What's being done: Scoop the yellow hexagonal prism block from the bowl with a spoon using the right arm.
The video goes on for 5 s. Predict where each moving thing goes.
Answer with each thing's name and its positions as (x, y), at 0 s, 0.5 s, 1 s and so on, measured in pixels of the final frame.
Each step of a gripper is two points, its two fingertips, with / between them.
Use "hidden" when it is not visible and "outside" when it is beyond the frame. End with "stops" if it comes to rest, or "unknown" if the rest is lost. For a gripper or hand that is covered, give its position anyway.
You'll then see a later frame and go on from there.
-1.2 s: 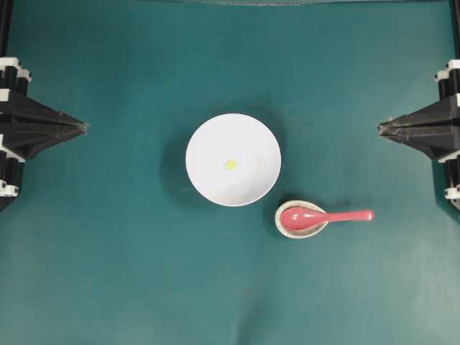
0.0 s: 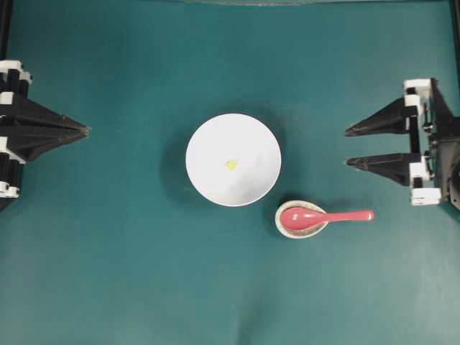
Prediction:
red spoon: (323, 218) (323, 218) (323, 218) (323, 218) (322, 218) (319, 218) (316, 218) (300, 199) (283, 173) (277, 158) (270, 159)
robot's left gripper: (82, 120)/(81, 128) (82, 120)/(81, 128) (82, 120)/(81, 128) (82, 120)/(81, 128) (83, 120)/(82, 128) (84, 121)/(83, 129) (84, 121)/(83, 129) (87, 124)/(87, 132) (90, 127)/(89, 135) stops
robot's right gripper: (353, 172)/(350, 123) (338, 192)/(335, 147) (337, 223)/(333, 181) (339, 240)/(335, 199) (337, 236)/(334, 196) (336, 229)/(334, 203) (333, 231)/(331, 207) (320, 214)/(320, 189) (298, 189)/(301, 165) (295, 164)/(301, 143) (283, 169)/(290, 147)

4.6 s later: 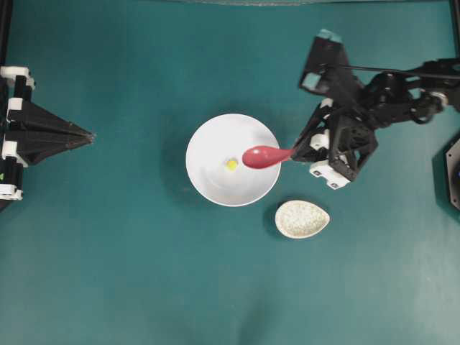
red spoon: (276, 155) (269, 160) (267, 163) (258, 162) (246, 161) (229, 157) (223, 151) (222, 145) (240, 132) (250, 126) (250, 127)
yellow hexagonal block: (231, 165) (231, 165) (231, 165) (227, 163) (218, 160) (203, 155) (197, 150) (195, 145) (219, 130) (231, 123) (232, 124)
robot's right gripper: (294, 165)/(300, 143) (282, 167)/(289, 145) (279, 171)/(286, 150) (271, 171)/(279, 150) (254, 168)/(262, 147) (236, 161)/(244, 141) (228, 155)/(237, 134) (229, 154)/(237, 132) (259, 141)/(265, 116) (271, 140)/(275, 114) (271, 141)/(276, 115)

